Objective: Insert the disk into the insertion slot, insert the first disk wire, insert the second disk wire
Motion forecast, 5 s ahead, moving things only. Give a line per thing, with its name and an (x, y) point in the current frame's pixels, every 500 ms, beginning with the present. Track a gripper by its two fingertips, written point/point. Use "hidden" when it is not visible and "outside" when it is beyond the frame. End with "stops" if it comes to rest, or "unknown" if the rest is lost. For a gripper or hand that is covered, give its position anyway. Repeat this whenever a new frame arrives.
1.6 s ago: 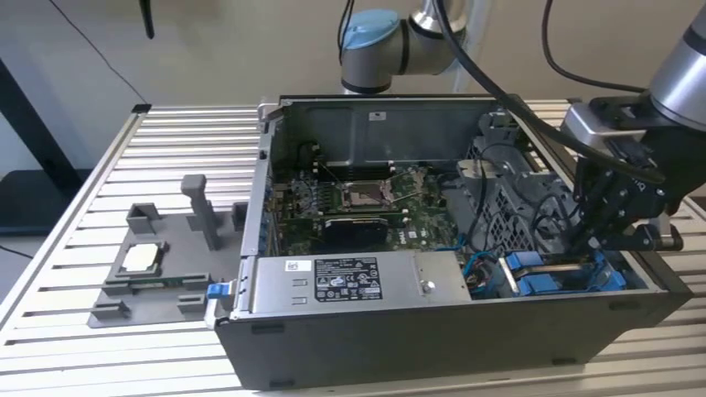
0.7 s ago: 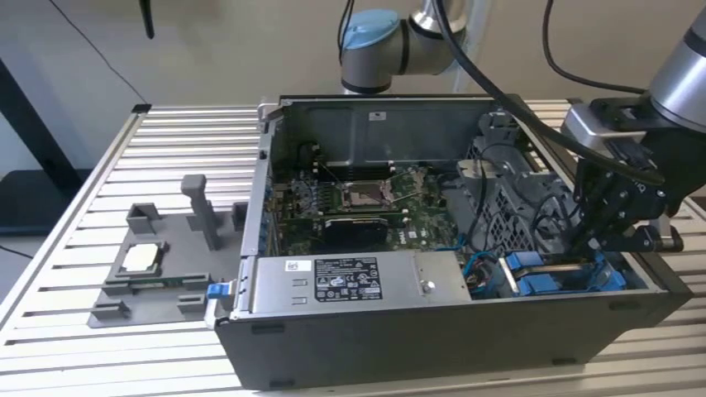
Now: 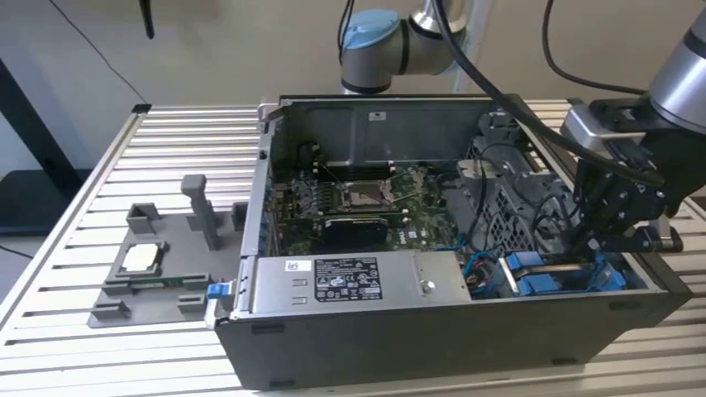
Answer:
gripper: (577, 240)/(581, 247) (576, 241)/(580, 248) (575, 242)/(579, 249) (575, 243)/(579, 249) (575, 243)/(579, 250) (572, 238)/(582, 254) (578, 229)/(588, 246) (585, 220)/(596, 236) (591, 211)/(602, 227) (591, 207)/(602, 224) (591, 200)/(601, 217)

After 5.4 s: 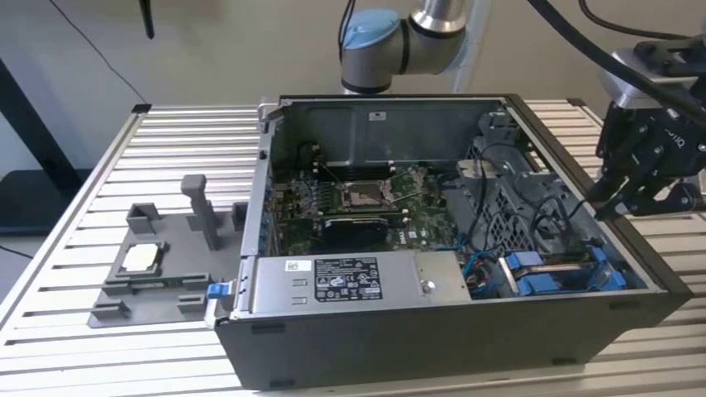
gripper: (595, 196)/(605, 213) (602, 196)/(612, 213) (607, 197)/(616, 213) (603, 198)/(612, 215) (604, 199)/(613, 216) (604, 199)/(613, 215) (605, 200)/(612, 214) stops

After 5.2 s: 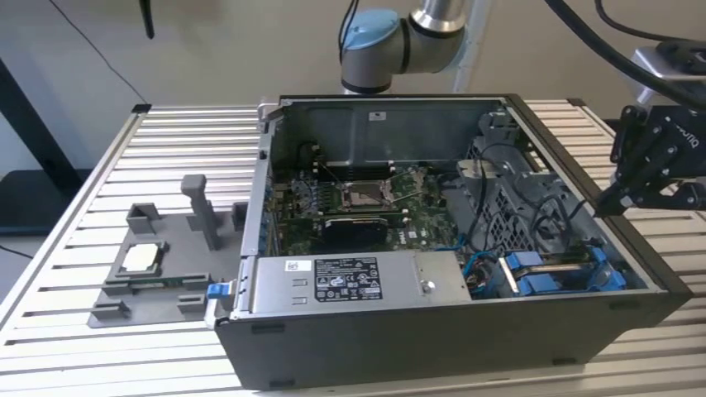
black disk cable: (576, 210) (572, 206) (567, 204) (561, 202) (556, 203) (550, 204) (545, 207) (540, 209) stops
gripper: (606, 202)/(608, 206) (602, 198)/(604, 202) (595, 194)/(597, 198) (585, 191)/(587, 195) (575, 192)/(577, 196) (566, 196)/(568, 200) (560, 201)/(562, 205) (552, 204)/(554, 208) stops

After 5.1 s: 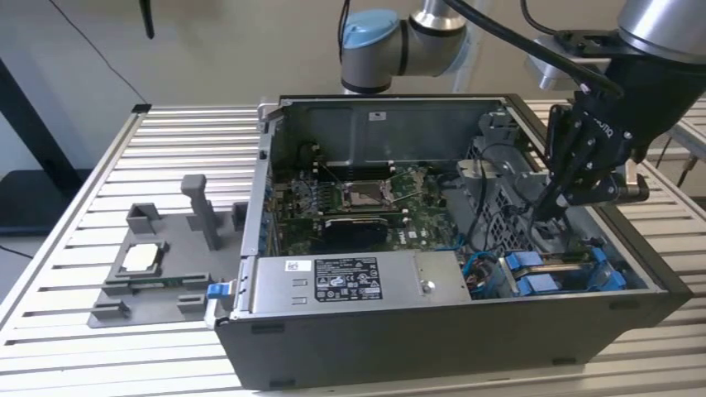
black disk cable: (538, 210) (538, 210) (538, 212) (537, 215) (537, 217) (538, 219) (539, 223) (541, 223) (544, 219) (550, 214) (557, 208)
gripper: (549, 205)/(551, 208) (550, 206)/(552, 210) (551, 209)/(553, 213) (554, 214)/(557, 218) (557, 217)/(559, 221) (559, 221)/(561, 224) (562, 228)/(565, 232) (564, 229)/(567, 233) (571, 220)/(573, 224) (574, 212)/(576, 215) (579, 205)/(579, 206)

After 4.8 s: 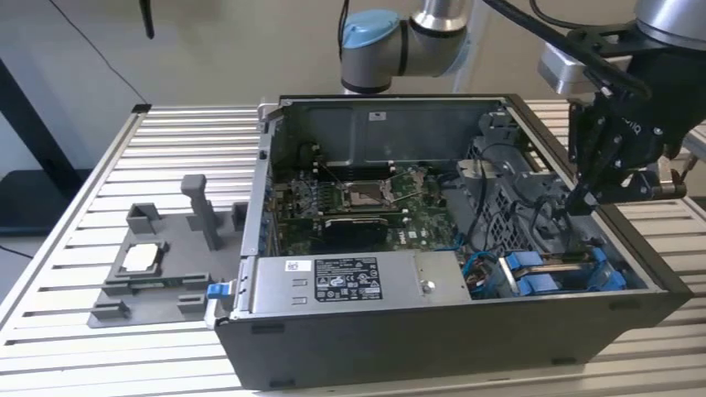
black disk cable: (557, 208) (556, 208) (558, 208) (571, 214) stops
gripper: (577, 206)/(579, 208) (578, 204)/(579, 205) (572, 195)/(579, 205) (568, 185)/(574, 195) (575, 181)/(585, 198) (585, 182)/(595, 199) (592, 186)/(602, 203) (597, 190)/(607, 208) (598, 191)/(609, 209) stops

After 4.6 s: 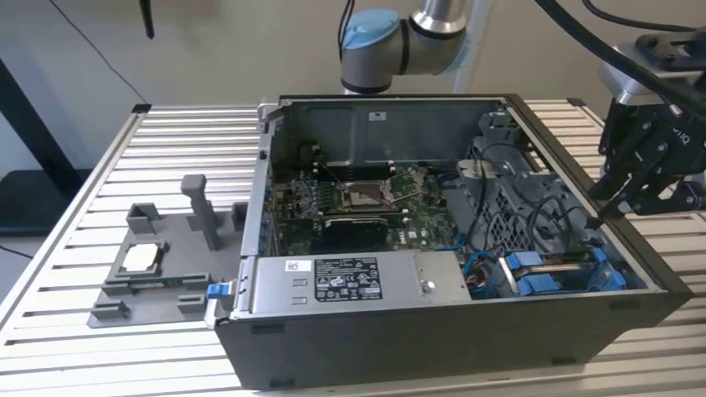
black disk cable: (574, 215) (574, 215) (574, 215) (574, 215) (574, 215) (574, 215) (574, 215) (574, 215) (570, 210) (564, 205) (554, 203)
gripper: (598, 194)/(608, 211) (597, 197)/(607, 215) (596, 200)/(606, 217) (597, 203)/(606, 221) (595, 206)/(604, 223) (593, 211)/(598, 221) (594, 213)/(597, 220) (595, 214)/(597, 218) (598, 207)/(600, 212) (588, 200)/(590, 205) (572, 194)/(574, 198)

